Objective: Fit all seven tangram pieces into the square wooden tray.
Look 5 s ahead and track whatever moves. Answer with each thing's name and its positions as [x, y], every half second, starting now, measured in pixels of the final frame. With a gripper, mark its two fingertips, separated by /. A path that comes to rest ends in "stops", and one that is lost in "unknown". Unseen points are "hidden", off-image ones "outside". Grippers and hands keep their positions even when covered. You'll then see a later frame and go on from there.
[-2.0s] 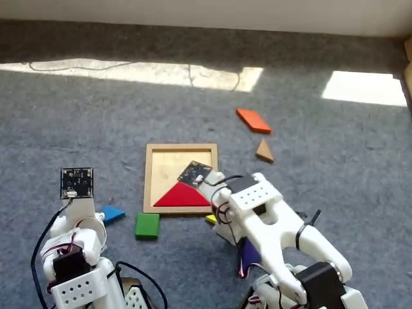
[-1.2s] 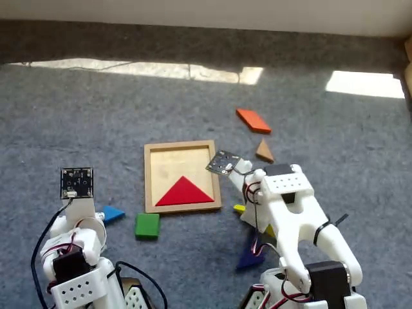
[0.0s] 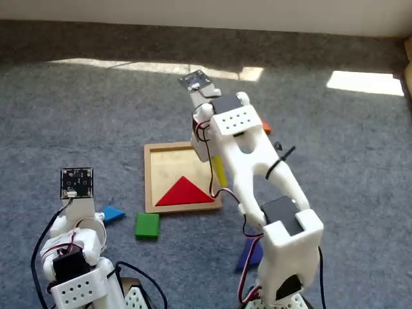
large yellow triangle: [216, 158] [208, 163] [200, 168] [200, 170] [201, 172] [202, 173] [204, 177] [207, 185] stops
right gripper: [207, 161]/[224, 151] [193, 165]/[211, 154] [179, 170]/[198, 158] [183, 170]/[200, 158] [190, 169]/[207, 158] [189, 169]/[208, 157] [188, 167]/[212, 156] [201, 166]/[227, 156] [240, 165]/[270, 158] [247, 169]/[277, 163] [249, 166]/[277, 159]

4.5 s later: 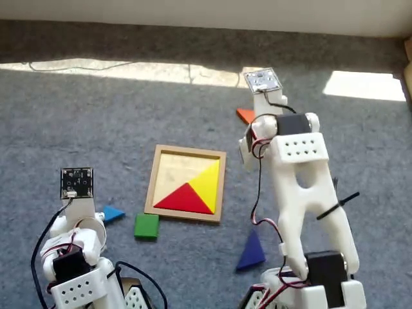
right gripper: [247, 169]/[277, 163] [249, 166]/[277, 159] [250, 162]/[277, 155] [251, 161]/[276, 153] [251, 157]/[274, 151] [253, 156]/[272, 150] [255, 157]/[271, 151] [250, 161]/[266, 154] [241, 162]/[257, 154] [232, 162]/[248, 153] [224, 161]/[239, 151]

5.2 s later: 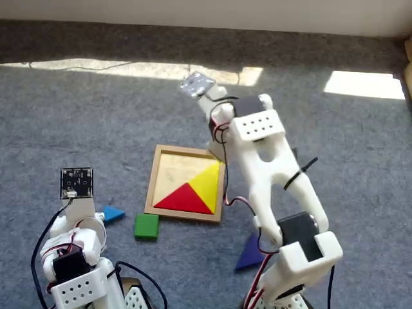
orange parallelogram: hidden hidden [254, 121] [254, 121] [254, 121] [254, 121] hidden hidden [255, 127] [258, 121] [243, 124]
right gripper: [220, 161]/[235, 151] [211, 172]/[221, 159] [204, 180]/[210, 165] [199, 175]/[210, 162] [199, 170]/[214, 157] [216, 156]/[235, 143] [237, 141]/[259, 128] [239, 138]/[261, 125] [242, 135]/[263, 122] [243, 128]/[265, 116] [225, 130]/[250, 119]

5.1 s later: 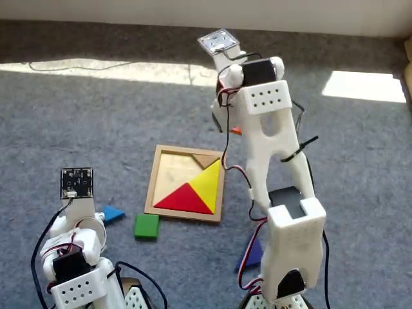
orange parallelogram: [239, 125] [222, 162] [207, 200] [200, 229] [200, 236] hidden [174, 232] [174, 224] [175, 228] hidden hidden
green square: [147, 227] [147, 227] [147, 227] [147, 227] [147, 227] [146, 227] [145, 227] [144, 226] [144, 226] [141, 226] [138, 226]
right gripper: [221, 131]/[246, 120] [208, 172]/[228, 158] [197, 210]/[213, 194] [193, 237]/[207, 221] [193, 250]/[206, 231] [189, 253]/[202, 233] [185, 254]/[197, 232] [180, 240]/[196, 220] [183, 238]/[198, 219] [180, 241]/[193, 221] [175, 245]/[187, 223]

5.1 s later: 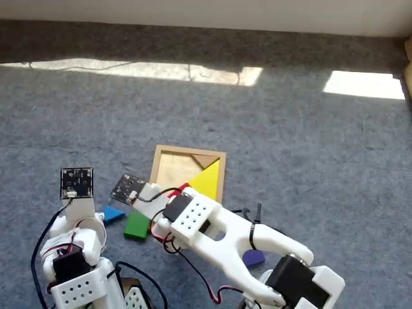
large yellow triangle: [207, 185] [208, 178] [208, 177] [208, 177] [208, 177] [208, 177] hidden [208, 177] stops
orange parallelogram: hidden hidden hidden [170, 183] [167, 174] [165, 170] [165, 177] hidden [164, 180] stops
right gripper: [174, 245]/[185, 223] [174, 245]/[185, 222] [172, 228]/[185, 212] [169, 203]/[185, 191] [163, 193]/[179, 185] [159, 185]/[177, 180] [165, 183]/[183, 177] [159, 187]/[180, 176] [152, 207]/[174, 190] [155, 216]/[176, 197] [204, 213]/[227, 200]

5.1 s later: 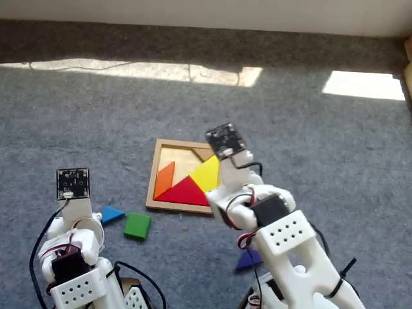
green square: [137, 226] [137, 226] hidden hidden hidden hidden hidden hidden [191, 165] [190, 163] [189, 161]
left gripper: [81, 243]/[89, 243] [59, 227]/[89, 236] [84, 224]/[114, 235] [109, 222]/[138, 233] [118, 217]/[145, 228] [118, 208]/[141, 221] [117, 200]/[136, 213] [154, 178]/[172, 192] [177, 162]/[194, 176] [176, 145]/[195, 160] [142, 149]/[165, 164]
right gripper: [216, 212]/[239, 201] [271, 198]/[297, 203] stops

